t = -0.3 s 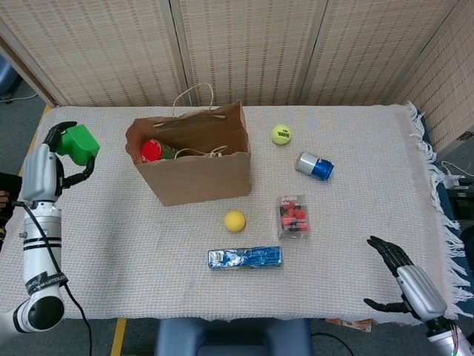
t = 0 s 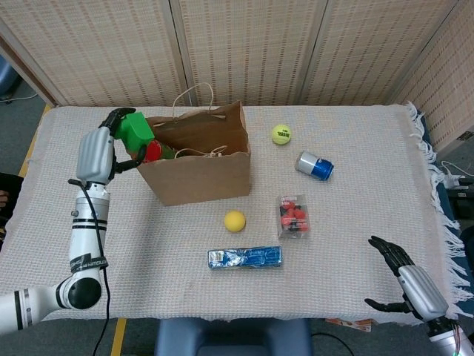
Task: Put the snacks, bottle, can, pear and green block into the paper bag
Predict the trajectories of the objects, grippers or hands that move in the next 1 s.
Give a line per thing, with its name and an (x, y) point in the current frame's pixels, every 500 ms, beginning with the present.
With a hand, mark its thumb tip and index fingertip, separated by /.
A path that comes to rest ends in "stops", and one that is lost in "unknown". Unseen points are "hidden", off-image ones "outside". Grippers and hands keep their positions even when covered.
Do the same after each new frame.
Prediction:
green block: (134, 131) (182, 145) (220, 154)
left robot hand: (144, 145)/(136, 110) (188, 159)/(188, 123) (178, 167)/(175, 123)
right robot hand: (365, 300)/(368, 240) (368, 300)/(373, 240) (373, 298)/(378, 239)

